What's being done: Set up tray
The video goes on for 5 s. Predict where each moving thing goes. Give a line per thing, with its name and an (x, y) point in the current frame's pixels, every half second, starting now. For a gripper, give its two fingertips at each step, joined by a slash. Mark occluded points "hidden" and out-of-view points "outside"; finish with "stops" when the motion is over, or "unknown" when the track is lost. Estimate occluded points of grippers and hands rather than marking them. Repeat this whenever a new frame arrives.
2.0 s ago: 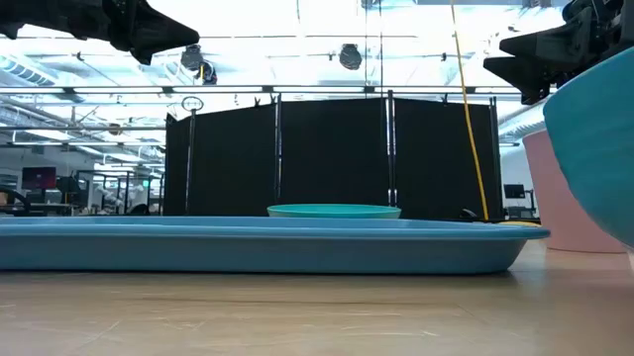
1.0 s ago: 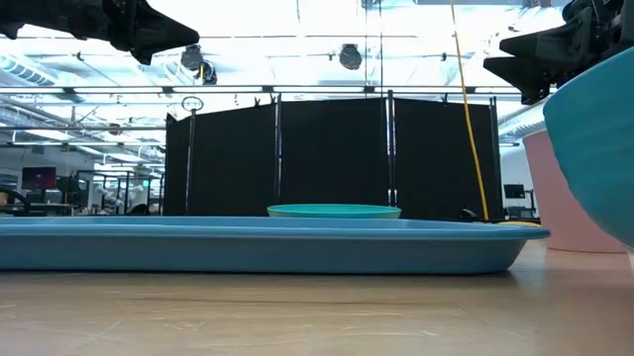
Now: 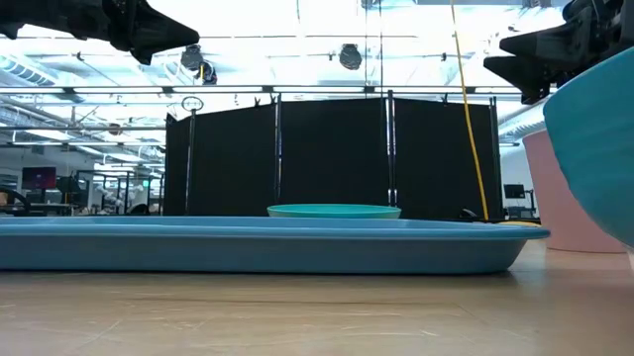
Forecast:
pink cup: (580, 190) (580, 190) (580, 190) (580, 190) (580, 190) (580, 190) (580, 190) (577, 187) (558, 171) (539, 155) (500, 133)
robot's left gripper: (199, 37)/(199, 35) (200, 29)/(199, 28) (204, 24)/(203, 20) (227, 85)/(226, 82) (230, 78)/(230, 76) (225, 76)/(224, 74) (225, 77)/(224, 75) (224, 78)/(224, 75) (224, 80)/(223, 78) (224, 79)/(223, 77) (227, 46)/(226, 42)
robot's right gripper: (498, 63)/(483, 78) (499, 45)/(483, 74) (496, 59)/(483, 88) (518, 32)/(492, 65) (485, 26)/(464, 57) (522, 11)/(506, 44) (612, 78)/(592, 100) (630, 120)/(596, 140) (621, 133)/(602, 142) (603, 132)/(603, 133) (521, 70)/(521, 70)

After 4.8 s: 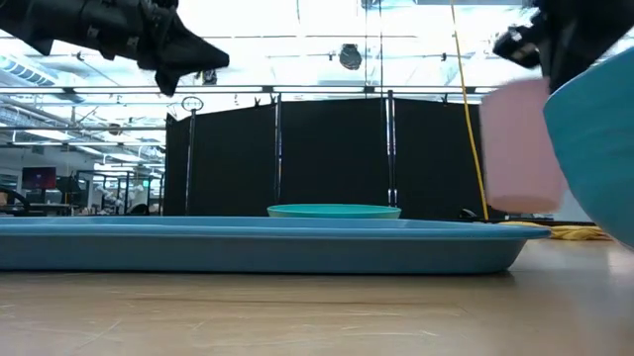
pink cup: (528, 145) (457, 117) (388, 106) (342, 92) (323, 68) (312, 42) (316, 62) (328, 142) (336, 173) (323, 176) (322, 182)
robot's left gripper: (229, 59)/(228, 56) (219, 7)/(215, 2) (230, 8)/(225, 4) (270, 17)/(260, 11) (293, 24)/(263, 5) (285, 2)/outside (281, 25)/(269, 17) (266, 103)/(261, 101) (263, 111)/(258, 109) (259, 114)/(254, 112) (262, 97)/(255, 96)
robot's right gripper: (551, 90)/(551, 90) (482, 65)/(482, 65) (408, 35)/(408, 35) (370, 30)/(370, 30) outside outside (357, 7)/(357, 8) (368, 121)/(368, 121) (361, 135)/(360, 135) (343, 117)/(339, 117) (344, 45)/(337, 58)

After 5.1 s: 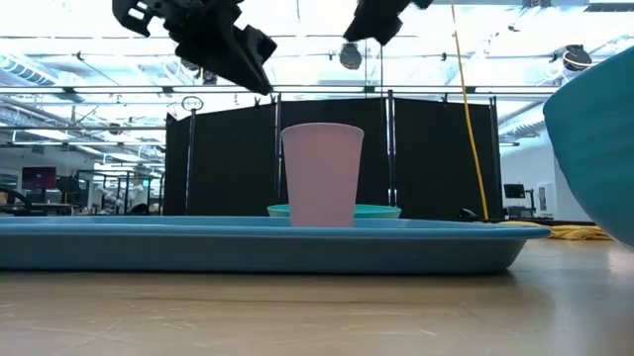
pink cup: (322, 182) (320, 182) (310, 181) (275, 175) (210, 170) (151, 170) (128, 174) (120, 180) (121, 190) stops
robot's left gripper: (269, 91)/(260, 88) (302, 136)/(280, 139) (293, 144)/(290, 145) (267, 147)/(266, 147) (212, 139)/(211, 139) (151, 137)/(151, 137) (128, 146)/(127, 146) (128, 148)/(127, 148) (128, 166)/(128, 166) (123, 170)/(121, 170) (130, 164)/(129, 164)
robot's right gripper: (353, 17)/(343, 37) outside outside outside outside/(388, 13) outside/(387, 7) stops

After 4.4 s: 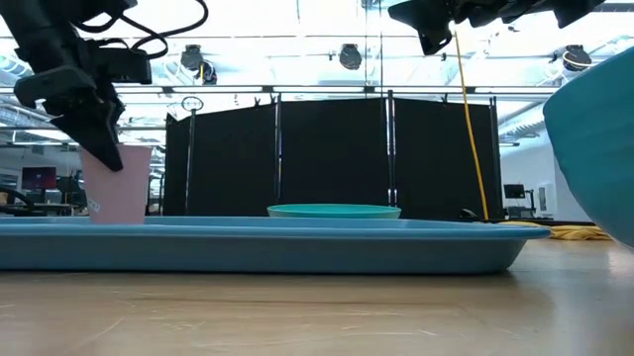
robot's left gripper: (123, 170)/(122, 170) (128, 167)/(126, 168) (162, 116)/(161, 115) (173, 100)/(169, 94) (196, 55)/(194, 50) (192, 59)/(190, 53) (191, 71)/(189, 66) stops
robot's right gripper: outside/(387, 7) outside/(387, 7) outside/(387, 7) outside/(384, 7) (378, 25)/(369, 43) (361, 76)/(362, 88) (362, 107)/(372, 124) (390, 151)/(403, 164) (380, 186)/(394, 197) (387, 191)/(402, 201) (389, 191)/(404, 201)

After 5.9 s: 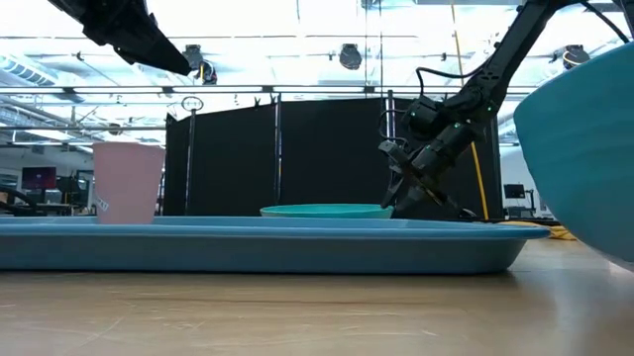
green plate: (327, 215) (331, 175) (335, 135) (317, 139) (293, 154) (268, 169) (254, 175) (238, 184) (222, 199) (210, 207) (203, 206)
blue tray: (263, 244) (268, 247) (273, 249) stops
robot's right gripper: (382, 203)/(390, 210) (384, 200)/(384, 200) (386, 158)/(386, 158) (377, 135)/(377, 135) (373, 164)/(373, 164) (351, 188)/(351, 188) (343, 192)/(343, 192) (337, 194)/(337, 194) (327, 197)/(327, 197) (316, 189)/(318, 190) (316, 187)/(318, 189)

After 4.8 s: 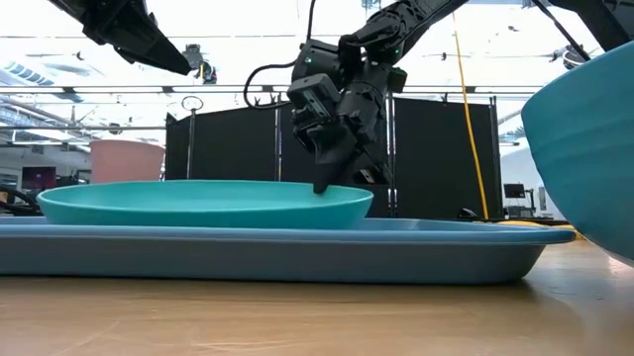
teal bowl: (596, 150) (596, 150) (596, 150) (596, 150) (596, 150) (596, 150) (595, 151) (594, 151) (579, 126) (496, 59) (368, 44)
robot's right gripper: (316, 188)/(317, 190) (313, 184)/(319, 191) (300, 159)/(310, 175) (358, 105)/(363, 119) (467, 81)/(466, 114) (555, 105)/(533, 144) (583, 119)/(553, 157) (616, 149)/(585, 182) (588, 166)/(587, 168) (453, 102)/(453, 102) (348, 83)/(348, 83)

